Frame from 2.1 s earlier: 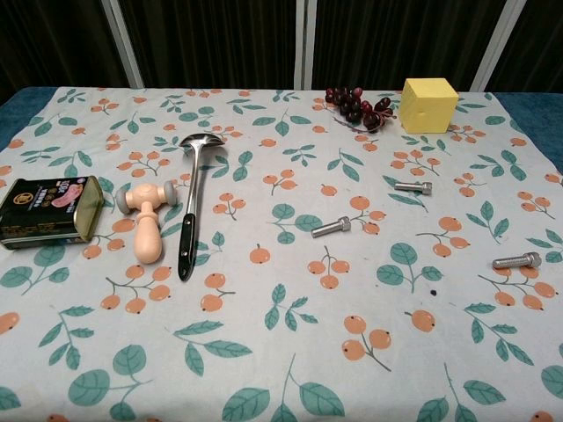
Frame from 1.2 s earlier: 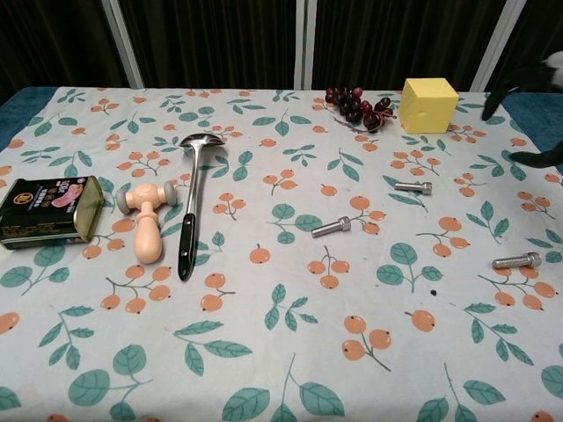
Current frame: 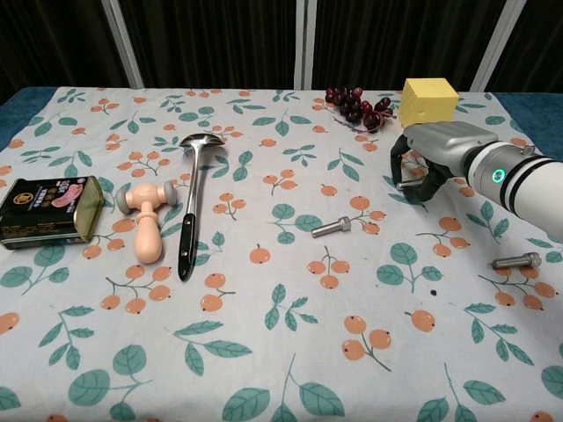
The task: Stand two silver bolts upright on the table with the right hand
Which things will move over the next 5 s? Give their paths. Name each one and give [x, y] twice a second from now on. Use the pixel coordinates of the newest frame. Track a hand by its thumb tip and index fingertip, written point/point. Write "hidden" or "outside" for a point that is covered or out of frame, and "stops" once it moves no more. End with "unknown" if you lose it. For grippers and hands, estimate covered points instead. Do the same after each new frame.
silver bolt: [414, 185] [418, 169] [418, 163] [418, 166] [419, 166] [420, 166] [420, 166] hidden [420, 166] [420, 166] hidden
silver bolt: [332, 228] [332, 228] [332, 228] [332, 228] [332, 228] [332, 228] [332, 228] [332, 228] [331, 228] [332, 227] [337, 216]
right robot hand: [406, 193]/[398, 184] [415, 168]/[409, 161] [419, 159]/[412, 152] [420, 161]/[413, 155] [420, 162]/[409, 151] [416, 169]/[399, 138] [392, 178]/[360, 141] [339, 224]/[314, 205] [327, 237]/[311, 225] [325, 237]/[315, 229] [335, 222]/[325, 215]

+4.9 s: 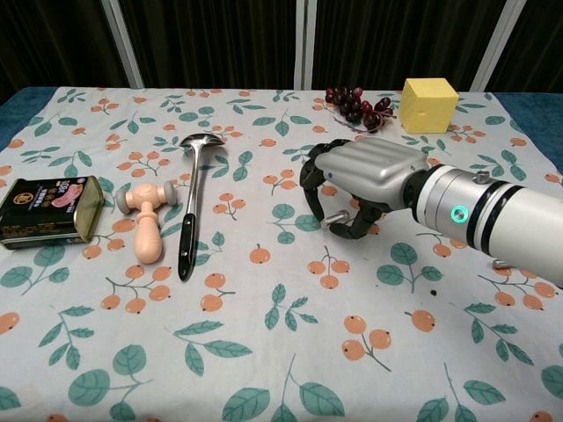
silver bolt: [336, 219] [342, 206] stops
silver bolt: [517, 261] [517, 261] [517, 261] [517, 261] [517, 261] [517, 261] [517, 261] [517, 260] [513, 255] [505, 244] [499, 235]
right robot hand: [332, 228]/[321, 221] [347, 201]/[340, 192] [346, 200]/[338, 192] [344, 194]/[333, 190] [365, 189]/[343, 167] [431, 179]/[399, 143] [527, 245]/[502, 221] [508, 269]/[490, 254] [507, 265]/[492, 255] [510, 244]/[497, 235] [511, 229]/[500, 221]

